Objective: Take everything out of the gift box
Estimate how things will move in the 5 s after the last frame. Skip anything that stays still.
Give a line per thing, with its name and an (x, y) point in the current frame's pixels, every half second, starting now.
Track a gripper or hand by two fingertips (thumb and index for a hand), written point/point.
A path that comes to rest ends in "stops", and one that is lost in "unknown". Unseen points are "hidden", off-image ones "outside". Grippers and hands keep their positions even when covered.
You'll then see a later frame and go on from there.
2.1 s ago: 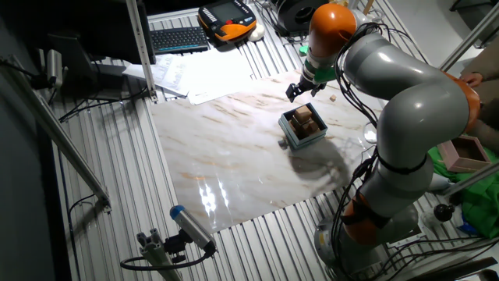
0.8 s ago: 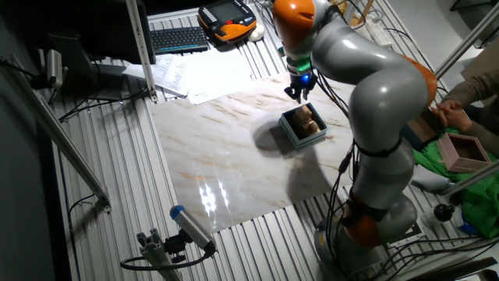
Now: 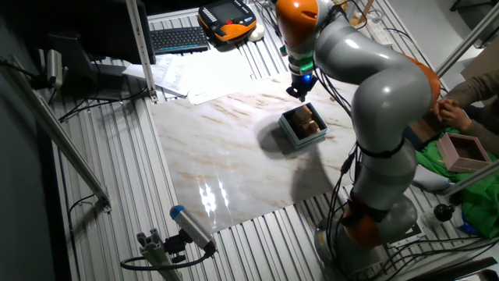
large wooden cube: (302, 114) (302, 114) (302, 114) (302, 114) (302, 114) (302, 114) (303, 114) (304, 114) (308, 107) (314, 96) (299, 98)
gripper: (302, 101)/(302, 101) (301, 101)/(301, 101) (301, 101)/(301, 101) (299, 101)/(302, 100) (295, 103)/(304, 98) (293, 110)/(307, 102) (295, 115)/(307, 107) (296, 116)/(307, 109) (302, 108)/(309, 102) (313, 94)/(320, 88) (315, 92)/(323, 86)

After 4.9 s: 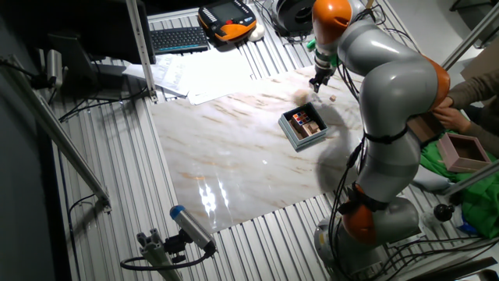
large wooden cube: (301, 98) (290, 99) stops
small wooden cube: (313, 126) (313, 126) (313, 126) (313, 126) (313, 126) (313, 126) (313, 126) (313, 126) (313, 126) (313, 123) (320, 115)
human hand on the right: (440, 109)/(433, 112) (440, 109)/(433, 112) (444, 111)/(437, 116) (445, 111)/(438, 116) (448, 113)/(441, 119) stops
gripper: (316, 92)/(323, 85) (313, 95)/(321, 90) (305, 111)/(314, 106) (306, 115)/(315, 110) (304, 115)/(314, 109) (303, 115)/(316, 108) (304, 122)/(318, 115) (305, 127)/(318, 121) (307, 129)/(316, 124) (310, 127)/(315, 123) (318, 112)/(323, 109)

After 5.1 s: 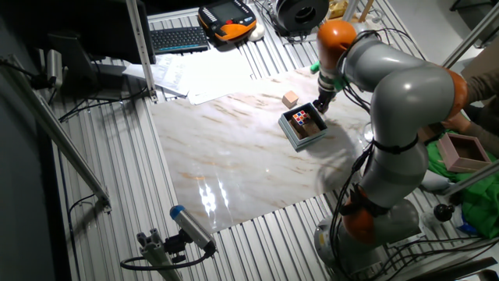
small wooden cube: (321, 114) (324, 112) (326, 109) (327, 108) (327, 108) hidden hidden (328, 108) (331, 108) stops
large wooden cube: (310, 129) (310, 129) (310, 129) (310, 129) (310, 129) (311, 129) (314, 127) (317, 124) (323, 114) (327, 111) (326, 109)
gripper: (319, 111)/(324, 107) (322, 112)/(331, 106) (312, 122)/(325, 115) (305, 127)/(318, 121) (304, 130)/(317, 125) (303, 131)/(317, 125) (305, 131)/(315, 126) (312, 125)/(322, 119) (319, 113)/(329, 107) (322, 109)/(331, 102) (322, 106)/(331, 99)

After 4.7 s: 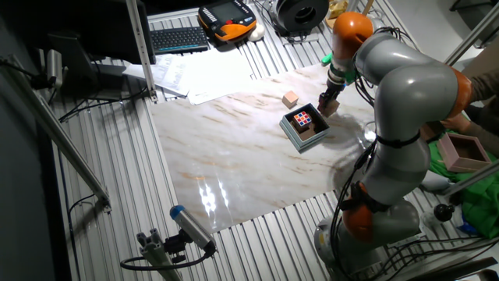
Rubik's cube: (302, 122) (302, 122) (302, 122) (302, 122) (302, 122) (302, 122) (302, 122) (305, 119) (310, 113) (316, 108) (322, 102)
gripper: (323, 107)/(331, 100) (321, 106)/(331, 99) (316, 107)/(331, 99) (307, 113)/(321, 108) (293, 119)/(307, 115) (293, 120)/(306, 115) (293, 122)/(309, 115) (294, 124)/(307, 118) (297, 122)/(306, 117) (306, 114)/(315, 109) (317, 100)/(326, 95)

